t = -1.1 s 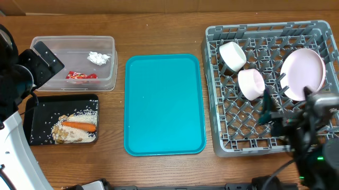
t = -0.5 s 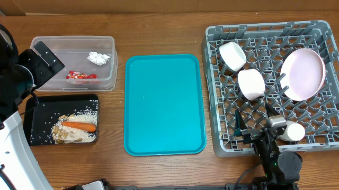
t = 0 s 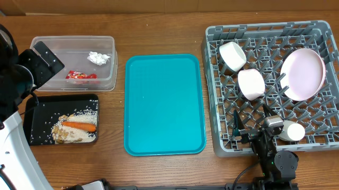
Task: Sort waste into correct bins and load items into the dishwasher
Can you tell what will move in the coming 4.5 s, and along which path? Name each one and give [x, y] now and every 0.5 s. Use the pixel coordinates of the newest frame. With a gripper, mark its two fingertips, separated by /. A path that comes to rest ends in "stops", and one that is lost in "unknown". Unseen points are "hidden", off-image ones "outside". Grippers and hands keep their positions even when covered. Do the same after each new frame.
robot's left gripper: [26, 83]/[55, 58] [26, 83]/[55, 58] [24, 84]/[54, 59] [38, 72]/[79, 65] [60, 108]/[95, 103] [75, 112]/[106, 109] [81, 114]/[110, 111] stops

